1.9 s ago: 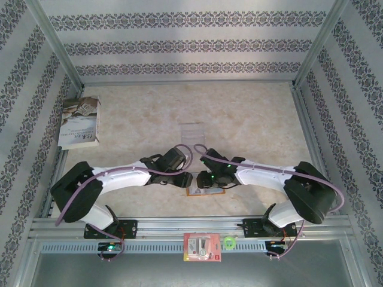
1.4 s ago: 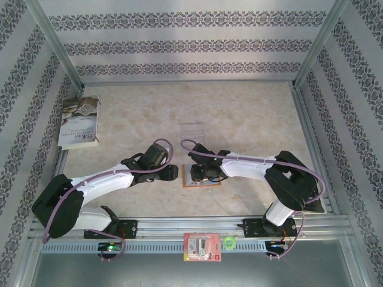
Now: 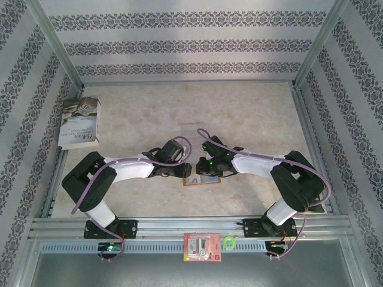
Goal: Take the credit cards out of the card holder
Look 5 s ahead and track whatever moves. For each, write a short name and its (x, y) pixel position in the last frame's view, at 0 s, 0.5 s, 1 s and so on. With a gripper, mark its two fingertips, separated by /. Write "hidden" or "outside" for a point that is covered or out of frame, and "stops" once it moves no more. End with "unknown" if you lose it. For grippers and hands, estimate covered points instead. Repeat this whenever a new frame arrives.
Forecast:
white credit card: (195, 175) (196, 175) (196, 175) (196, 175) (197, 175) (199, 174) (202, 174) (205, 175) stops
robot's left gripper: (182, 170)/(189, 172) (183, 170)/(189, 172) (184, 170)/(189, 171) (184, 171)/(189, 172) (184, 171)/(189, 172) (184, 171)/(189, 172) (184, 171)/(190, 172) (184, 162)/(190, 164) (194, 171)/(202, 176) (193, 172)/(199, 176) (193, 172)/(199, 176)
robot's right gripper: (198, 172)/(201, 172) (200, 172)/(203, 173) (199, 173)/(199, 173) (206, 174)/(207, 175) (199, 175)/(202, 176) (200, 175)/(200, 175) (209, 174)/(209, 174) (210, 171)/(215, 173) (212, 172)/(217, 173) (209, 171)/(213, 172) (208, 170)/(211, 171)

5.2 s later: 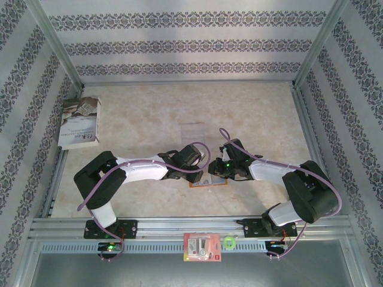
white credit card: (205, 175) (208, 175) (211, 175) (213, 176) (211, 176) (211, 176) (211, 176) (211, 176) (211, 176) (214, 175) (220, 164)
robot's left gripper: (193, 172)/(199, 175) (193, 172)/(199, 175) (193, 172)/(199, 175) (194, 172)/(199, 175) (192, 171)/(200, 175) (191, 166)/(199, 171) (207, 176)/(208, 176) (204, 179)/(204, 179) (205, 179)/(206, 179) (203, 176)/(205, 178) (196, 165)/(204, 169)
robot's right gripper: (209, 171)/(212, 172) (210, 172)/(210, 172) (218, 172)/(218, 172) (219, 172)/(219, 172) (217, 174)/(223, 176) (218, 175)/(225, 177) (222, 173)/(226, 175) (216, 173)/(220, 175) (214, 174)/(218, 175) (219, 172)/(219, 172) (221, 157)/(221, 157)

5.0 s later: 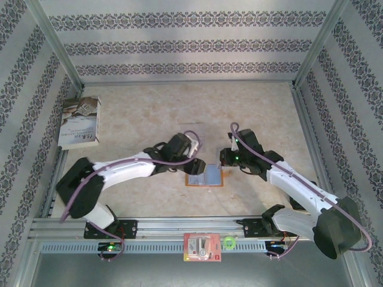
white credit card: (220, 164) (203, 135) (195, 128) (193, 131) (192, 132) (191, 130) hidden hidden hidden (192, 128) (192, 127)
robot's left gripper: (196, 164)/(204, 168) (162, 151)/(179, 151) (150, 151)/(169, 149) (148, 154)/(167, 152) (147, 156)/(166, 153) (147, 156)/(166, 153) (149, 153)/(166, 150) (148, 153)/(165, 150) (147, 154)/(165, 151) (147, 155)/(165, 152) (149, 157)/(166, 154)
robot's right gripper: (221, 156)/(221, 156) (201, 130)/(201, 129) (192, 123)/(192, 123) (191, 123)/(191, 123) (191, 127)/(191, 127) (187, 120)/(189, 112) (194, 114)/(194, 114) (194, 139)/(194, 139) (192, 130)/(192, 130) (191, 124)/(193, 123) (213, 137)/(217, 136)

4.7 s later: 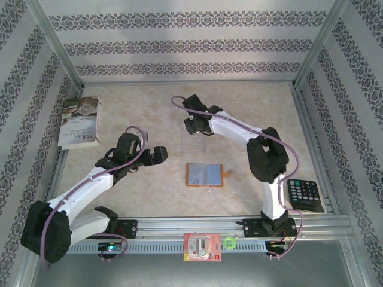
robot's left gripper: (148, 156)/(166, 153) (149, 157)/(166, 154) (149, 156)/(166, 153) (147, 157)/(164, 154) (146, 159)/(164, 156) (154, 162)/(167, 160) (174, 175)/(181, 175) (188, 175)/(188, 175) (188, 178)/(188, 178) stops
robot's right gripper: (192, 127)/(197, 126) (216, 143)/(218, 143) (207, 145)/(209, 145) (201, 151)/(209, 149) (190, 177)/(197, 173) (190, 177)/(191, 177) (192, 175)/(192, 175) (191, 176)/(191, 176) (199, 175)/(200, 175) (200, 172)/(204, 171) (208, 178)/(212, 177)

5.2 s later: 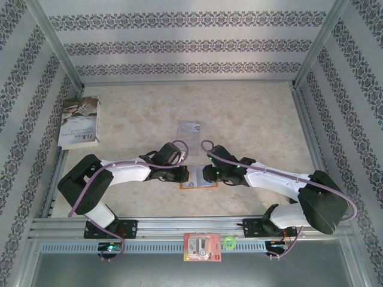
white credit card: (191, 177) (191, 177) (192, 176) (193, 176) (197, 175) (198, 175) (198, 175) (198, 175) (199, 170) (197, 152) (195, 134)
robot's left gripper: (187, 178)/(188, 178) (182, 176)/(185, 176) (182, 176)/(184, 176) (183, 176)/(183, 176) (178, 175)/(183, 175) (187, 171)/(192, 172) (190, 172)/(193, 172) (191, 172)/(192, 172) (190, 172)/(193, 172) (186, 165)/(195, 167) (161, 156)/(178, 156)
robot's right gripper: (206, 174)/(210, 174) (194, 175)/(197, 175) (194, 174)/(197, 175) (197, 173)/(197, 173) (204, 172)/(204, 172) (204, 173)/(204, 173) (204, 174)/(204, 174) (201, 173)/(205, 174) (204, 170)/(204, 170) (212, 158)/(212, 158) (195, 125)/(195, 125)

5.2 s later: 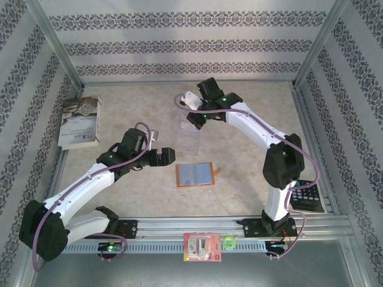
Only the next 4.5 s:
robot's left gripper: (157, 156)/(174, 156) (150, 157)/(168, 155) (148, 160)/(166, 157) (148, 160)/(166, 157) (146, 160)/(164, 157) (144, 163)/(162, 159) (143, 164)/(161, 160) (145, 164)/(160, 161) (168, 172)/(171, 172) (180, 173)/(181, 173)
robot's right gripper: (190, 118)/(190, 118) (190, 119)/(190, 119) (190, 120)/(190, 120) (188, 127)/(190, 123) (186, 117)/(191, 111) (187, 171)/(194, 166) (182, 181)/(188, 176) (184, 177)/(184, 177) (184, 174)/(184, 174) (184, 174)/(184, 174)

